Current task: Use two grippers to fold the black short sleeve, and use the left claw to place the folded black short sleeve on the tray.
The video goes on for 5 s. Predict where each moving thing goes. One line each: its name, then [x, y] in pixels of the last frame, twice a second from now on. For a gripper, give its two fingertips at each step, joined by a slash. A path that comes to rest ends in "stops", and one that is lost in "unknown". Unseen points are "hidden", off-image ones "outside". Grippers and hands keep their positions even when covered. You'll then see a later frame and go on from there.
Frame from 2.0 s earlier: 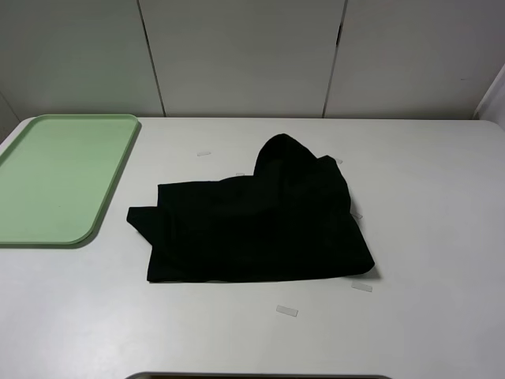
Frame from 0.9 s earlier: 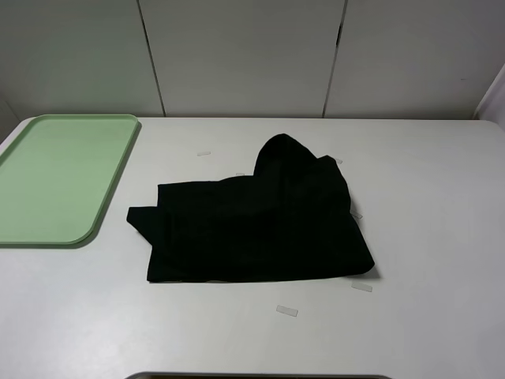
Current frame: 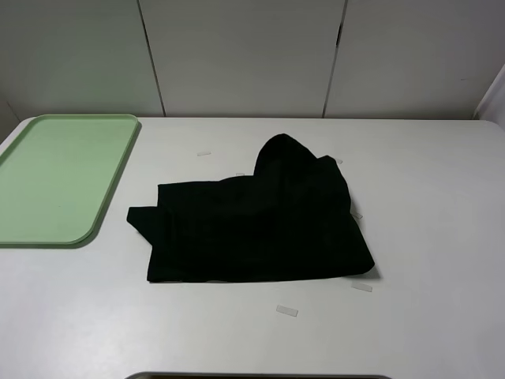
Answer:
black short-sleeve shirt: [260, 222] [260, 222] [260, 222] [260, 222] [260, 222] [260, 222] [261, 222] [263, 223] [253, 224] [207, 225] [233, 226]
left gripper: outside outside [190, 196]/[139, 213] [157, 194]/[108, 214] [165, 203]/[118, 220] [183, 212]/[139, 226] [196, 216]/[161, 229] [192, 224]/[177, 233] [180, 219]/[173, 225] [137, 200]/[130, 207] [190, 196]/[185, 202]

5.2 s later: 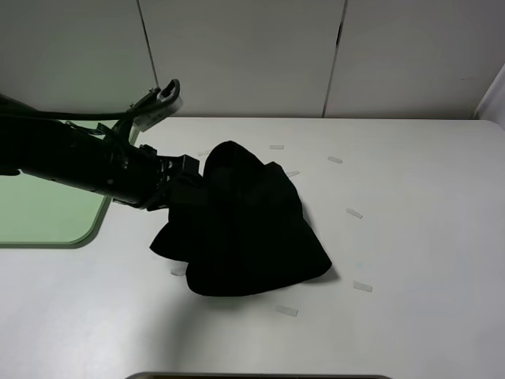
black short-sleeve shirt: [244, 226] [260, 212] [265, 201] [279, 208] [279, 212] stops
left gripper: [211, 194]/[207, 200] [238, 178]/[233, 183] [249, 156]/[244, 161] [286, 163]/[281, 168] [310, 172]/[304, 179] [330, 183]/[318, 191] [344, 157]/[321, 172] [358, 131]/[323, 153] [274, 159]/[243, 197] [249, 173]/[220, 213] [280, 169]/[253, 202]

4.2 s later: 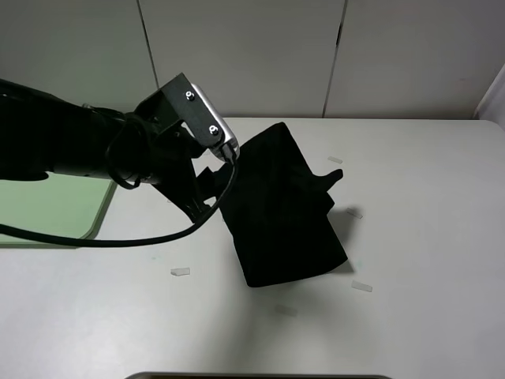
left gripper: [232, 174]/[203, 219] [264, 171]/[236, 207] [296, 168]/[269, 196] [323, 169]/[298, 191] [328, 177]/[306, 199] [334, 140]/[312, 159] [309, 107]/[274, 123] [240, 179]/[186, 200] [218, 189]/[168, 217] [225, 211]/[177, 234] [248, 204]/[202, 227]

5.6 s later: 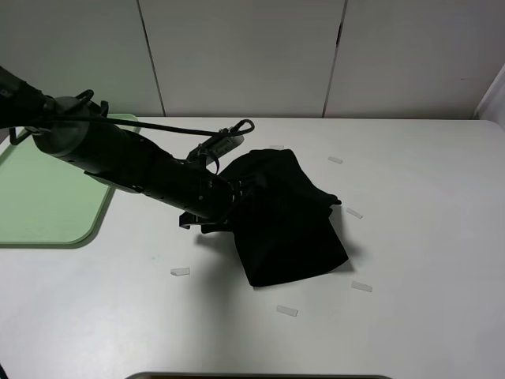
black short-sleeve shirt: [279, 216] [278, 213] [216, 201] [153, 188] [124, 178] [107, 171] stops
left gripper: [280, 208]/[242, 226] [274, 205]/[264, 213] [208, 190]/[200, 197] [142, 175]/[135, 180] [89, 168]/[82, 174] [48, 164]/[41, 170] [46, 163]/[39, 169] [43, 161]/[36, 167] [48, 156]/[42, 162] [56, 150]/[50, 156] [64, 146]/[51, 152]

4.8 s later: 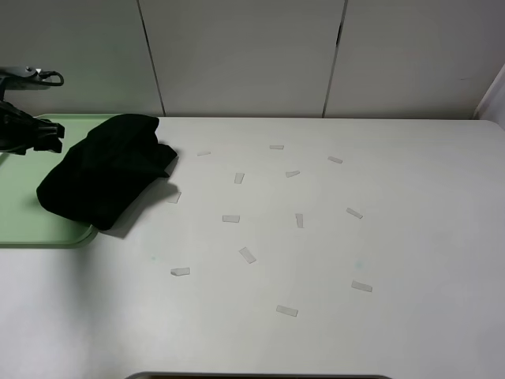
black short-sleeve shirt: [107, 171] [107, 171] [107, 171] [107, 171] [108, 172] [105, 171] [84, 168] [54, 172] stops
left gripper: [62, 144]/[58, 151] [67, 148]/[37, 156] [75, 145]/[44, 157] [82, 143]/[50, 158] [89, 143]/[68, 156] [91, 144]/[84, 152] [65, 144]/[60, 150] [32, 152]/[25, 158] [37, 143]/[16, 151] [47, 108]/[5, 117] [50, 84]/[1, 92]

